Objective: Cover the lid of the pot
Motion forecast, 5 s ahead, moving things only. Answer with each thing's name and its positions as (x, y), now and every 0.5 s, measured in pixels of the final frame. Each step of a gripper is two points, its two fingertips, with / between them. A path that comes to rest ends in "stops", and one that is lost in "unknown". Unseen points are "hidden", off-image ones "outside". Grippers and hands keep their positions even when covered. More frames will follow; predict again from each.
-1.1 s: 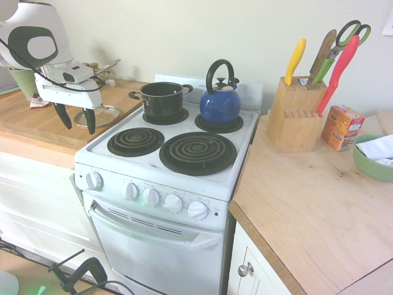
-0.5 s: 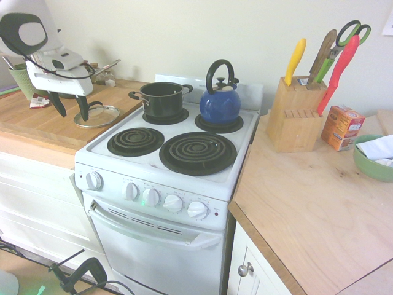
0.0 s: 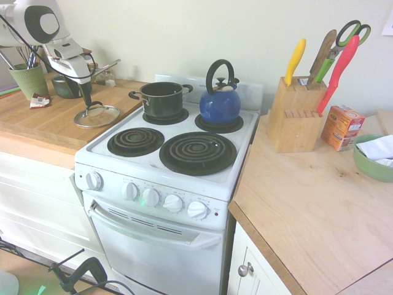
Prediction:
glass lid with black handle: (97, 116) (97, 116) (97, 116) (97, 116) (98, 115) (99, 114) (107, 96) (130, 82) (154, 83) (155, 84) (157, 85)
gripper: (89, 103)/(78, 97) (95, 110)/(88, 104) (101, 113)/(94, 107) (101, 112)/(95, 107) (101, 110)/(99, 107) (100, 108)/(100, 108) (106, 89)/(106, 89) (134, 71)/(134, 71) (162, 77)/(162, 77) (173, 77)/(173, 77) (167, 78)/(167, 78)

